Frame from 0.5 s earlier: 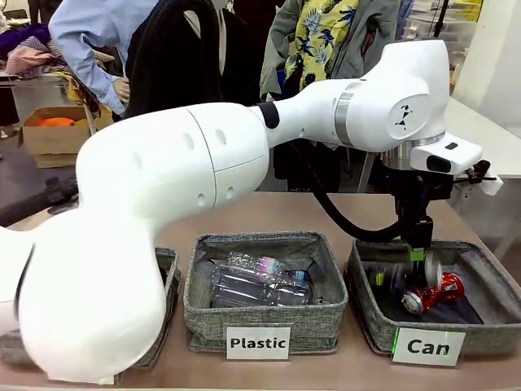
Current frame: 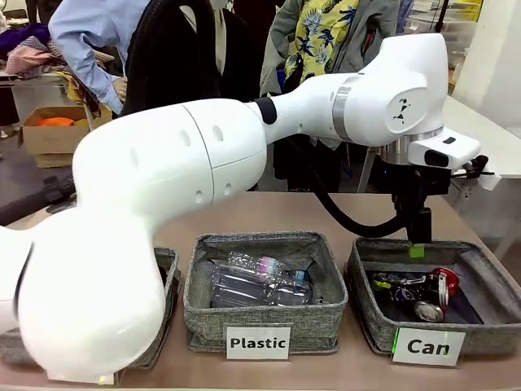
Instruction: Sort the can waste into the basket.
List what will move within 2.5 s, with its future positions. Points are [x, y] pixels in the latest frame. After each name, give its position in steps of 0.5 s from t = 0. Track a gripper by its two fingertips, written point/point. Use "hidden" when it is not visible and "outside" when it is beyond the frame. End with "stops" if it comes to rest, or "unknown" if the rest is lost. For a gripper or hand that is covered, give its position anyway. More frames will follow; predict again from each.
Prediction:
robot's left gripper: [417, 257]/[407, 230] [365, 231]/[353, 214] [270, 203]/[253, 208] [173, 182]/[167, 201] [115, 168]/[120, 187] [113, 177]/[117, 193]
robot's right gripper: outside outside [460, 176]/[461, 155] [413, 184]/[420, 157] [359, 211]/[356, 174] [360, 216]/[355, 177]

